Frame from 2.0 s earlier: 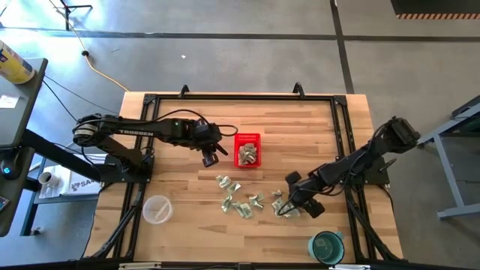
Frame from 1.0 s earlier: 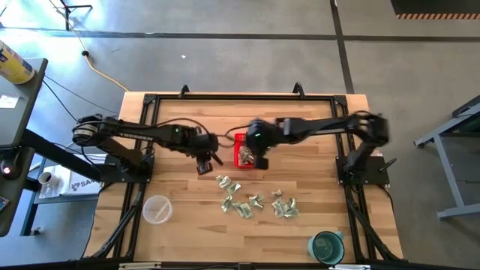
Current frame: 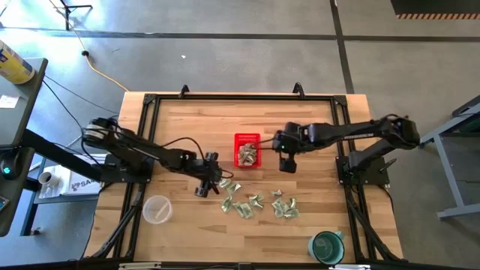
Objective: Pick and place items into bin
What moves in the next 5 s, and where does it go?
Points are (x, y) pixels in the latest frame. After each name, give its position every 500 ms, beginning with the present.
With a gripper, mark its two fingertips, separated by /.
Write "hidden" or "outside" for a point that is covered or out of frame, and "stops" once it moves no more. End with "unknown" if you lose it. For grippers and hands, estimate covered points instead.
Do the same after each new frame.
foil-wrapped candy: (224, 182) hidden hidden hidden hidden hidden hidden hidden (246, 156) stops
robot's left gripper: (221, 172)/(218, 185) (222, 173)/(220, 179) (224, 167)/(224, 167) (222, 138)/(222, 138) (239, 139)/(239, 144) (220, 147)/(222, 159) (225, 156)/(227, 164) (228, 149)/(228, 150) (246, 150)/(247, 156) (220, 143)/(222, 152) (217, 147)/(219, 152)
robot's right gripper: (280, 159)/(282, 143) (280, 162)/(283, 146) (282, 160)/(285, 144) (284, 156)/(288, 141) (286, 154)/(291, 139) (284, 153)/(288, 137) (284, 151)/(289, 136) (286, 152)/(291, 137) (287, 166)/(287, 150) (299, 208)/(294, 192) (300, 206)/(291, 195)

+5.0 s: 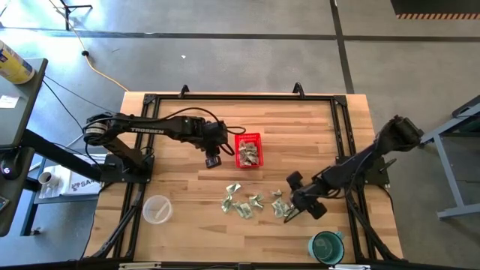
foil-wrapped candy: (233, 188) (233, 188) (233, 188) (233, 188) (233, 188) (233, 188) (233, 188) hidden hidden hidden (251, 149)
foil-wrapped candy: (292, 204) hidden hidden hidden (251, 150) stops
robot's left gripper: (217, 147)/(219, 152) (217, 147)/(218, 152) (216, 147)/(218, 152) (214, 152)/(216, 157) (216, 168)/(217, 173) (229, 174)/(232, 185) (233, 180)/(237, 190) (234, 180)/(234, 182) (247, 147)/(247, 147) (243, 147)/(246, 157) (224, 165)/(226, 178)
robot's right gripper: (300, 206)/(291, 195) (297, 208)/(288, 199) (291, 198)/(291, 197) (264, 153)/(265, 152) (256, 146)/(260, 133) (277, 161)/(284, 148) (286, 170)/(296, 157) (285, 163)/(295, 150) (292, 162)/(302, 149) (290, 189)/(293, 172) (294, 217)/(291, 201)

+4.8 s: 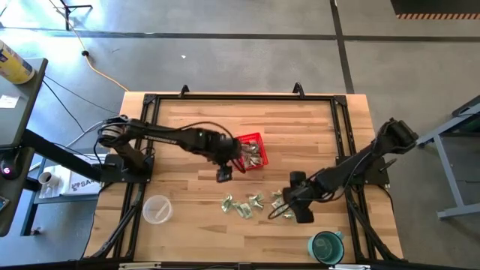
foil-wrapped candy: (227, 202) (227, 202) (227, 202) hidden hidden hidden hidden hidden (248, 154) stops
foil-wrapped candy: (277, 194) (277, 194) (277, 194) (275, 189) (273, 184) (271, 181) (271, 181) (271, 181) (271, 181) (271, 181) hidden
foil-wrapped candy: (283, 205) (283, 205) (281, 202) (281, 197) (281, 192) (281, 187) (281, 187) (281, 187) (281, 187) hidden hidden
foil-wrapped candy: (292, 214) hidden hidden hidden hidden (255, 158) stops
robot's left gripper: (229, 156)/(231, 170) (219, 171)/(222, 181) (215, 174)/(217, 183) (214, 196)/(216, 203) (220, 196)/(224, 204) (226, 190)/(231, 199) (227, 183)/(227, 183) (249, 152)/(250, 155) (229, 162)/(231, 173) (219, 177)/(222, 185) (216, 194)/(219, 201)
robot's right gripper: (293, 211)/(291, 194) (293, 219)/(293, 203) (294, 206)/(294, 205) (278, 163)/(278, 163) (265, 159)/(268, 153) (276, 164)/(282, 151) (281, 164)/(289, 151) (291, 163)/(301, 151) (289, 187)/(294, 173) (281, 196)/(285, 182) (281, 188)/(281, 187)

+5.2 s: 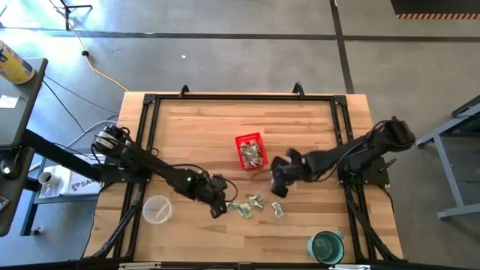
foil-wrapped candy: (229, 206) hidden hidden hidden hidden (247, 155) stops
foil-wrapped candy: hidden (271, 181) (271, 181) (271, 181) (271, 181) (271, 181) hidden hidden hidden (254, 152) (254, 152)
robot's left gripper: (220, 193)/(223, 200) (223, 197)/(229, 205) (225, 197)/(231, 208) (228, 173)/(228, 173) (250, 149)/(251, 151) (231, 153)/(235, 167) (214, 178)/(218, 187) (212, 178)/(216, 185) (218, 182)/(221, 190) (236, 198)/(234, 213) (239, 205)/(237, 211)
robot's right gripper: (275, 173)/(275, 173) (256, 160)/(259, 155) (268, 169)/(273, 154) (285, 160)/(293, 148) (291, 172)/(298, 161) (276, 193)/(272, 180) (277, 188)/(272, 179) (283, 175)/(282, 175) (251, 155)/(252, 150) (271, 168)/(271, 151) (278, 182)/(281, 165)

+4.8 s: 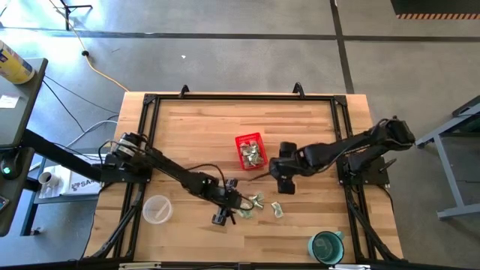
foil-wrapped candy: (240, 209) (238, 205) hidden (244, 148) stops
foil-wrapped candy: (277, 210) (277, 210) (277, 210) hidden hidden hidden (254, 154) stops
robot's left gripper: (238, 203)/(235, 213) (231, 198)/(231, 198) (242, 148)/(242, 151) (231, 147)/(232, 159) (215, 152)/(216, 160) (204, 165)/(205, 169) (220, 188)/(220, 191) (234, 187)/(231, 200) (248, 203)/(243, 211) (254, 203)/(249, 210) (242, 199)/(242, 200)
robot's right gripper: (277, 179)/(278, 161) (283, 182)/(288, 166) (286, 191)/(289, 175) (277, 215)/(277, 199) (276, 215)/(282, 203) (276, 183)/(277, 182) (257, 153)/(257, 152) (268, 174)/(272, 159) (279, 190)/(282, 173) (283, 193)/(287, 176) (285, 192)/(289, 175)

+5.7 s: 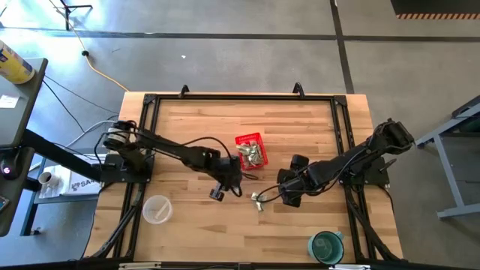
foil-wrapped candy: (258, 198) (258, 198) (258, 198) (258, 198) (258, 198) (258, 198) hidden (249, 151) stops
robot's left gripper: (236, 181)/(234, 187) (236, 185)/(231, 193) (243, 168)/(243, 168) (245, 149)/(242, 162) (225, 174)/(224, 184) (214, 184)/(214, 191) (216, 185)/(216, 192) (227, 187)/(227, 194) (253, 205)/(250, 212) (268, 205)/(262, 217) (259, 201)/(259, 202)
robot's right gripper: (285, 188)/(290, 171) (285, 189)/(290, 172) (286, 187)/(291, 170) (284, 196)/(287, 179) (268, 207)/(268, 191) (262, 201)/(263, 192) (261, 183)/(262, 182) (254, 157)/(257, 151) (282, 173)/(289, 155) (292, 187)/(301, 169) (292, 186)/(300, 168)

